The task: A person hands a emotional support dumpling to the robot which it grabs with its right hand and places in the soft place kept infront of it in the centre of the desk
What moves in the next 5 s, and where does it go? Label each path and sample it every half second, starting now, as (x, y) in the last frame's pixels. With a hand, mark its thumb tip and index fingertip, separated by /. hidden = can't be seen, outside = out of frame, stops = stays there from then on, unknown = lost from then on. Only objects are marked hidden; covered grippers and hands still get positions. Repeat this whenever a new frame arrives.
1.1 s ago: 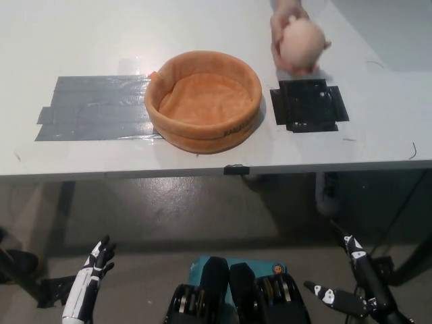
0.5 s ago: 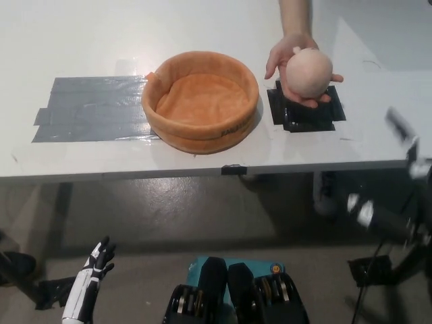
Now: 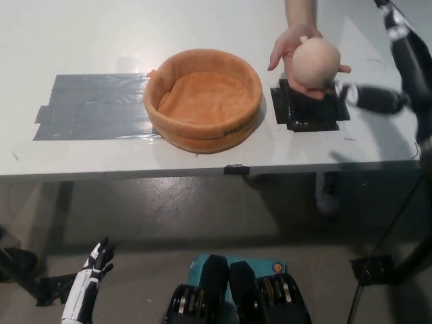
pale pink plush dumpling: (316, 63) (315, 57) (304, 62) (308, 59) (311, 58) (312, 61) (316, 60) (316, 45) (321, 21) (296, 19) (208, 13)
left robot hand: (112, 265)/(107, 238) (111, 264)/(105, 236) (112, 257)/(106, 229) (112, 254)/(107, 226) (112, 253)/(107, 226) (112, 252)/(106, 225) (112, 250)/(106, 223) (113, 247)/(107, 219) (113, 246)/(108, 218) (114, 245)/(108, 217) (114, 241)/(109, 213)
right robot hand: (325, 86)/(368, 0) (319, 59)/(334, 0) (306, 72)/(315, 0) (286, 65)/(296, 0) (283, 70)/(292, 3) (291, 86)/(296, 18) (297, 84)/(305, 29) (294, 47)/(312, 17) (301, 2)/(328, 0) (287, 0)/(316, 0) (196, 10)/(216, 6)
human hand: (269, 70)/(323, 97) (267, 63)/(320, 92) (261, 65)/(310, 96) (265, 65)/(298, 92) (266, 63)/(303, 91) (265, 65)/(303, 96) (267, 66)/(304, 103) (268, 58)/(304, 98) (279, 53)/(306, 80) outside outside

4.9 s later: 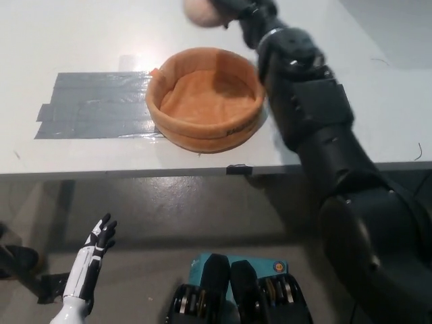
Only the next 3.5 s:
pale pink plush dumpling: (209, 3) (201, 53) (201, 94) (200, 105) stops
right robot hand: (201, 0)/(223, 0) (178, 48)/(188, 28) (183, 82)/(198, 25) (190, 56)/(211, 0) (225, 9)/(260, 0) (279, 97)/(307, 8) (323, 206)/(367, 115) (314, 243)/(363, 196)

